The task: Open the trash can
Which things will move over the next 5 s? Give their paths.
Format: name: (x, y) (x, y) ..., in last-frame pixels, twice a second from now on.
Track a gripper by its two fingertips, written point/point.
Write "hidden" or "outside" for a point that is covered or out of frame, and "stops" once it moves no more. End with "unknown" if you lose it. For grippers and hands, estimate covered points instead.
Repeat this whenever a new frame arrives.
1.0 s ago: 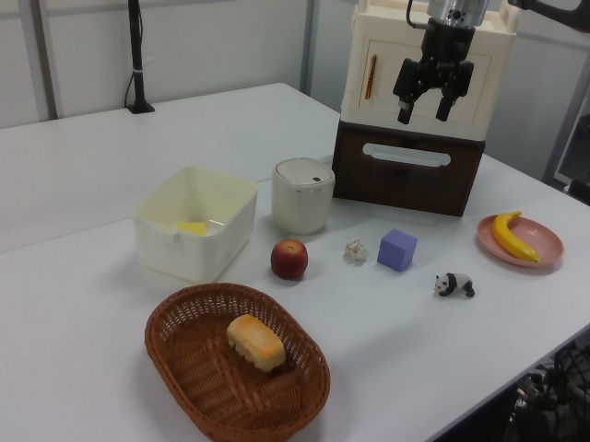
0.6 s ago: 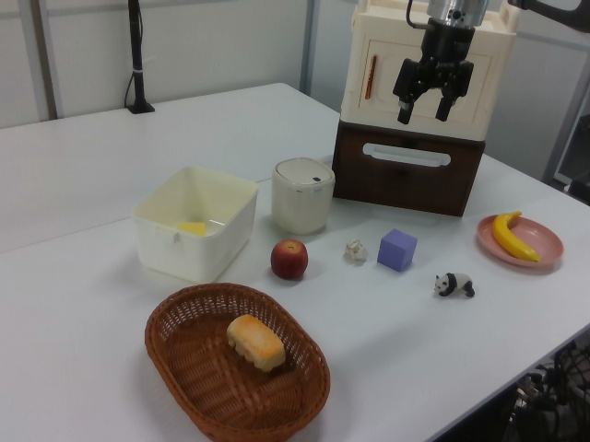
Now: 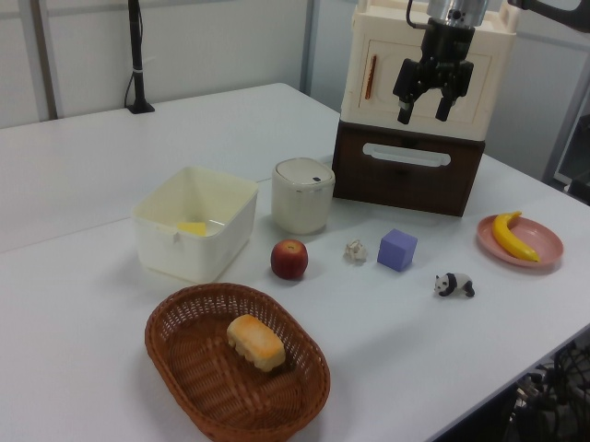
gripper: (439, 120)/(404, 122) (439, 120)/(404, 122) (439, 120)/(404, 122) (439, 120)/(404, 122) (439, 120)/(404, 122) (438, 120)/(403, 122) (409, 112)/(386, 114) (338, 129)/(338, 129) (313, 149)/(312, 149) (320, 149)/(320, 149) (316, 159)/(316, 160)

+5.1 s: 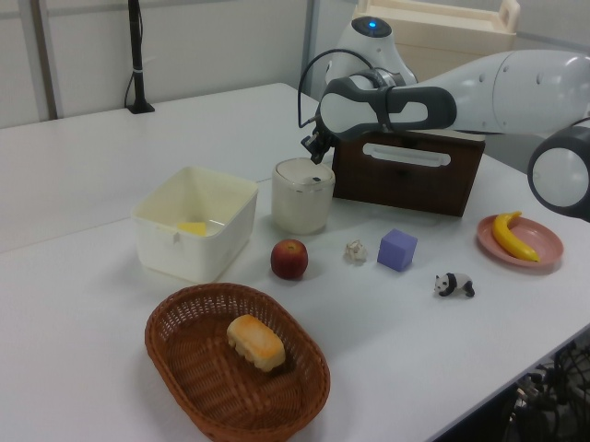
small cream trash can with hinged lid: (302, 195) (302, 195) (302, 195) (302, 195) (302, 195) (302, 191) (301, 183) stops
gripper: (316, 160)/(316, 160) (317, 168)/(317, 168) (318, 174)/(318, 174) (318, 176)/(318, 176) (319, 176)/(318, 177) (315, 161)/(314, 161) (371, 114)/(358, 116) (392, 132)/(362, 136) (425, 127)/(389, 135) (442, 114)/(404, 118) (440, 115)/(403, 118)

